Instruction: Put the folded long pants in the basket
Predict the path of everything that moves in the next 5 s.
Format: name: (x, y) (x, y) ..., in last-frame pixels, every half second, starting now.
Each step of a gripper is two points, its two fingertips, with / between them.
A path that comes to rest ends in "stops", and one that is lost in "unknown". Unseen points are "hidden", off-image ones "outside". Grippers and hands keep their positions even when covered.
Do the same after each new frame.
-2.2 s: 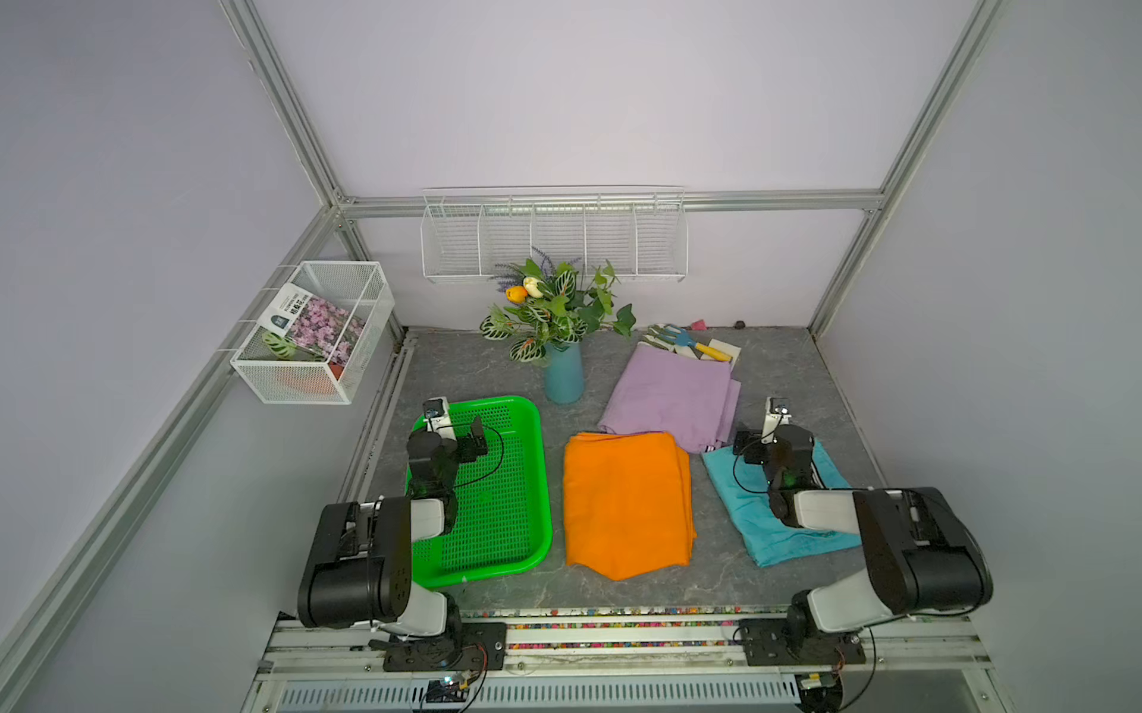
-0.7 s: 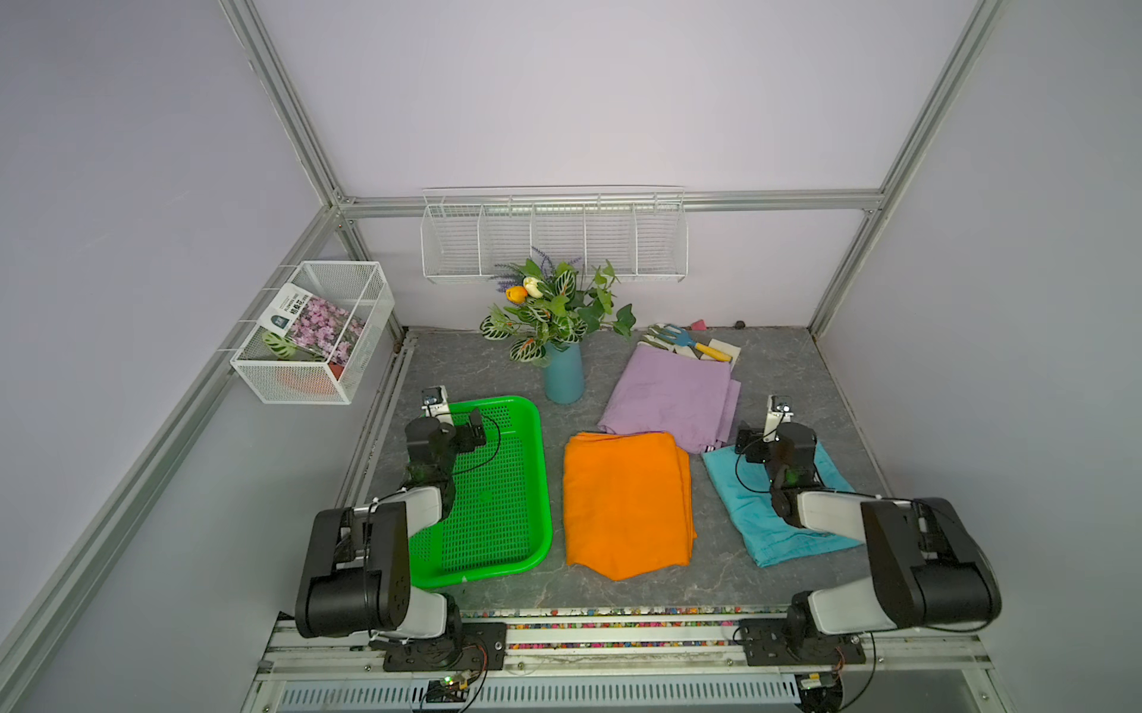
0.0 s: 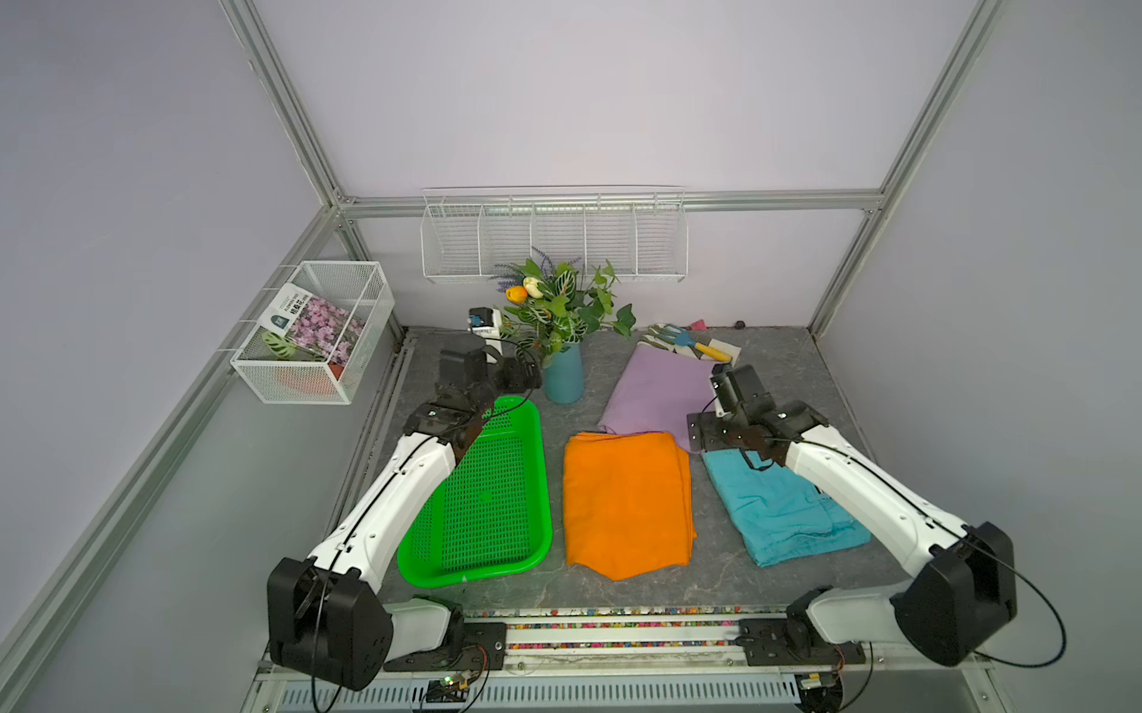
robot's left gripper: (496, 354)/(541, 352) (521, 395)/(563, 388) (514, 409)/(556, 399) (525, 416)/(564, 404) (569, 446)/(607, 436) (576, 483)/(607, 474) (582, 496)/(610, 486) (598, 493)/(602, 491) stops
robot's right gripper: (691, 431)/(737, 427) (656, 507)/(700, 504) (652, 501)/(679, 502) (666, 495)/(670, 495) (679, 497)/(684, 498) (680, 497)/(685, 499) (680, 497)/(684, 499) (681, 497)/(686, 498) (686, 497)/(710, 502) (683, 499)/(709, 505) (681, 497)/(687, 499)

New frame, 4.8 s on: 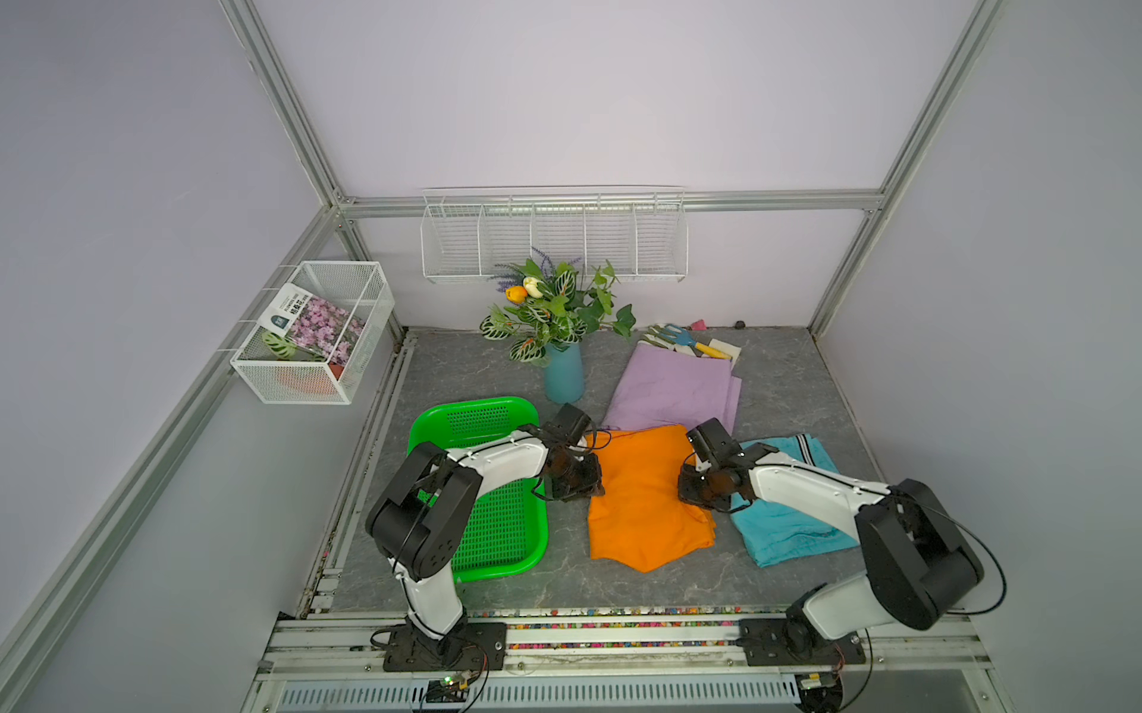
folded orange pants: (648, 496) (646, 491) (644, 486) (630, 470) (602, 457) (562, 449) (539, 443) (540, 437) (532, 421) (502, 440) (490, 473)
robot's left gripper: (597, 496)/(602, 494) (602, 481)/(607, 480) (612, 463)/(617, 461) (603, 446)/(608, 444) (573, 436)/(577, 433) (527, 430)/(531, 426) (499, 426)/(502, 421) (507, 409)/(510, 404) (498, 391)/(500, 387) (460, 421)/(464, 417) (437, 465)/(442, 461)
robot's right gripper: (682, 498)/(687, 499) (685, 495)/(691, 496) (678, 490)/(684, 492) (656, 478)/(662, 479) (628, 462)/(634, 462) (592, 453)/(598, 453) (570, 446)/(576, 446) (571, 446)/(577, 445) (566, 428)/(572, 427) (533, 447)/(539, 445) (520, 461)/(525, 459)

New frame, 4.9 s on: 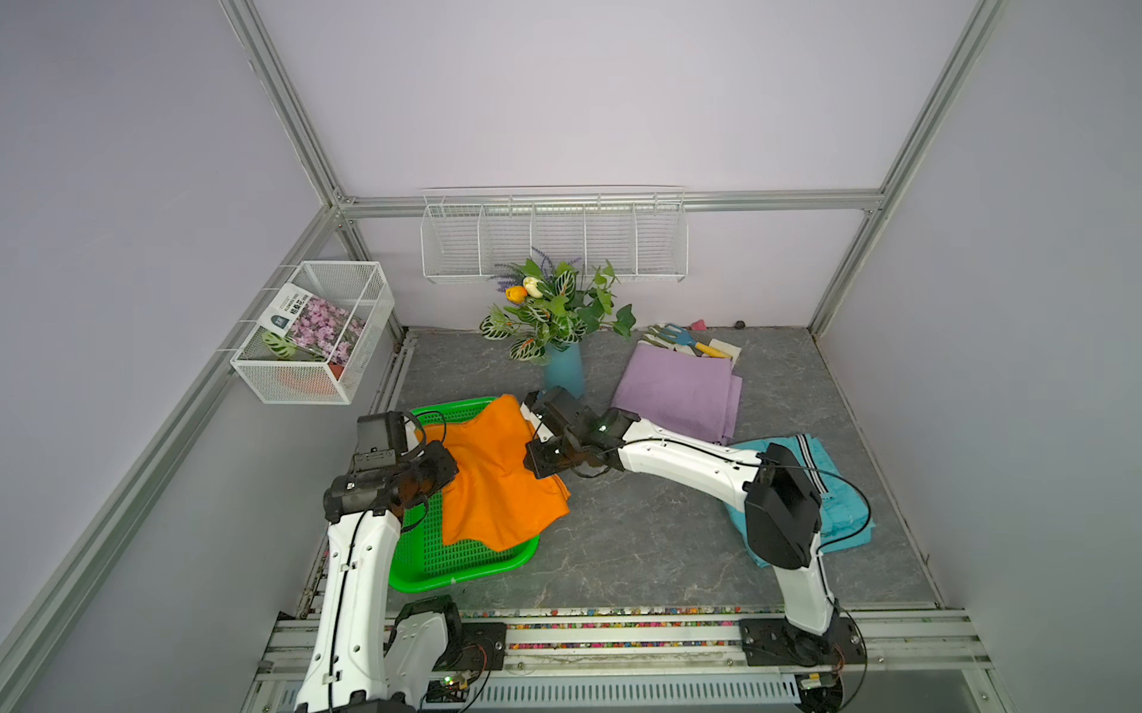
folded orange pants: (498, 476) (469, 465) (464, 487) (462, 490) (462, 490) (462, 490) (482, 484) (504, 471) stops
green plastic basket: (460, 497) (459, 497) (459, 497) (459, 497) (459, 497) (459, 497) (482, 491) (500, 477) stops
robot's left gripper: (446, 467)/(451, 463) (417, 465)/(422, 461) (376, 480)/(423, 448) (377, 463)/(424, 431) (423, 413)/(458, 384) (432, 412)/(464, 384) (434, 415)/(465, 386) (454, 420)/(480, 392) (545, 437)/(577, 419) (598, 407)/(632, 394) (602, 411)/(637, 400)
robot's right gripper: (525, 464)/(531, 462) (501, 450)/(507, 448) (497, 461)/(509, 456) (497, 463)/(520, 453) (513, 463)/(545, 453) (493, 471)/(520, 467) (524, 461)/(534, 462) (542, 450)/(563, 451) (584, 428)/(614, 432) (700, 402)/(736, 417) (703, 413)/(740, 430)

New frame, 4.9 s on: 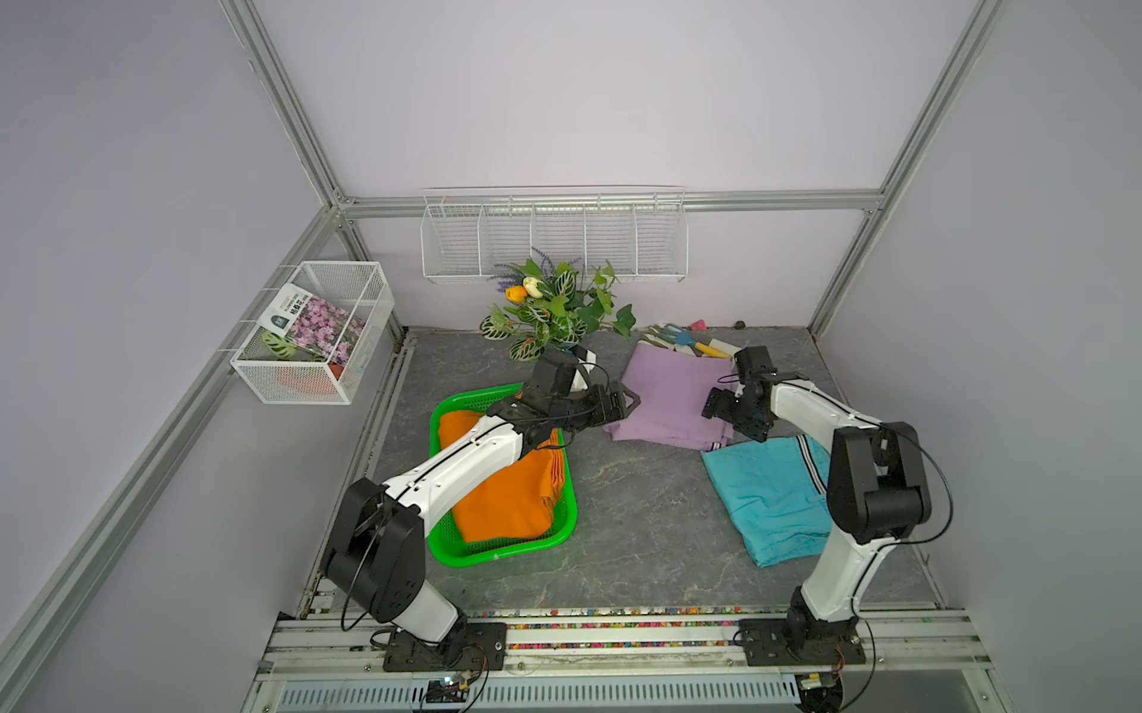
folded purple pants: (674, 396) (673, 396) (671, 396) (676, 405) (679, 421) (680, 425) (681, 426) (671, 417) (629, 422) (559, 420) (511, 432)
robot's left gripper: (604, 412)/(639, 401) (600, 411)/(636, 401) (604, 415)/(641, 404) (612, 405)/(648, 391) (630, 420)/(655, 408) (627, 425)/(652, 415) (646, 425)/(647, 424) (652, 392)/(654, 391) (612, 412)/(613, 411) (533, 428)/(535, 427) (474, 434)/(476, 433)
robot's right gripper: (706, 414)/(743, 431) (697, 410)/(724, 424) (703, 412)/(705, 414) (706, 398)/(709, 400) (718, 428)/(721, 430) (717, 426)/(720, 428) (717, 428)/(720, 430) (711, 423)/(715, 425) (655, 426)/(658, 427) (591, 417)/(594, 417) (537, 420)/(540, 420)

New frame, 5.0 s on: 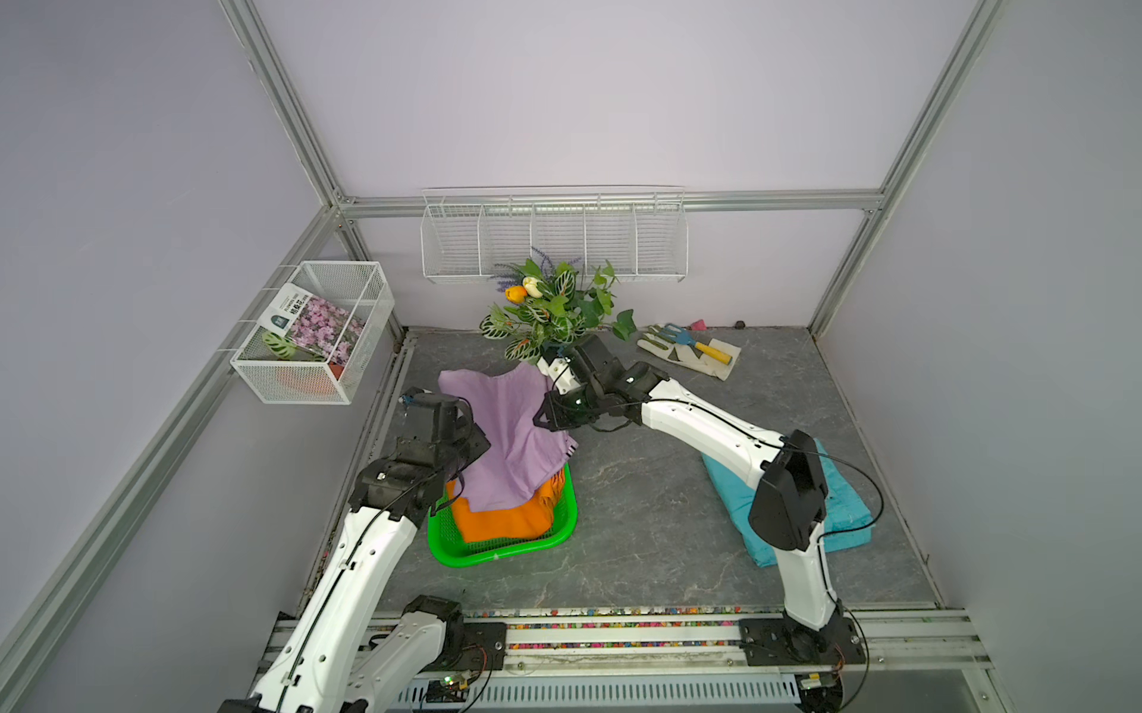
folded purple pants: (509, 433) (505, 451) (504, 461) stops
folded turquoise pants: (787, 499) (787, 499) (787, 499) (787, 499) (787, 499) (787, 499) (784, 498) (758, 490) (722, 477) (712, 472) (712, 472)
robot's left gripper: (472, 436)/(474, 435) (469, 465)/(470, 463) (445, 467)/(481, 437) (481, 420)/(515, 396) (602, 418)/(637, 405) (624, 425)/(657, 413) (620, 426)/(654, 414) (620, 428)/(653, 415) (611, 439)/(645, 425) (625, 453)/(656, 437) (638, 471)/(666, 454)
robot's right gripper: (535, 422)/(538, 421) (526, 445)/(530, 444) (525, 444)/(544, 441) (586, 396)/(608, 395) (695, 450)/(720, 454) (712, 485)/(739, 489) (715, 489)/(735, 491) (680, 470)/(684, 470) (644, 449)/(657, 453) (700, 406)/(729, 420) (747, 441)/(775, 465)

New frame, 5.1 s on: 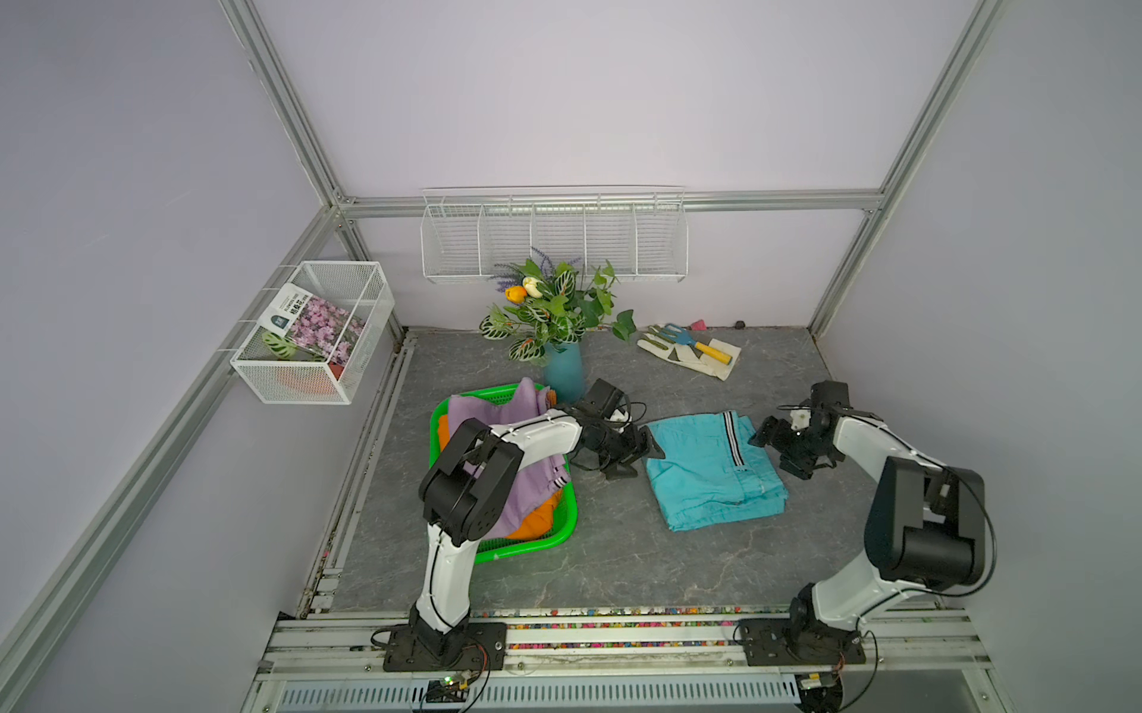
folded turquoise pants: (712, 472) (712, 472) (705, 471) (705, 471) (702, 461) (678, 442) (628, 426) (563, 415) (518, 418) (508, 440) (497, 450)
robot's left gripper: (638, 475)/(666, 458) (640, 475)/(667, 458) (646, 471)/(663, 460) (656, 465)/(658, 464) (661, 450)/(664, 449) (648, 432)/(651, 430) (593, 417)/(596, 415) (525, 411)/(528, 408) (475, 412)/(477, 409) (466, 439)/(469, 436) (449, 438)/(452, 435)
robot's right gripper: (750, 442)/(780, 465) (736, 441)/(763, 465) (726, 445)/(750, 464) (734, 457)/(736, 460) (729, 445)/(732, 447) (700, 424)/(703, 426) (650, 402)/(653, 404) (583, 391)/(587, 392) (540, 387)/(544, 387) (526, 417)/(530, 417) (519, 426)/(523, 427)

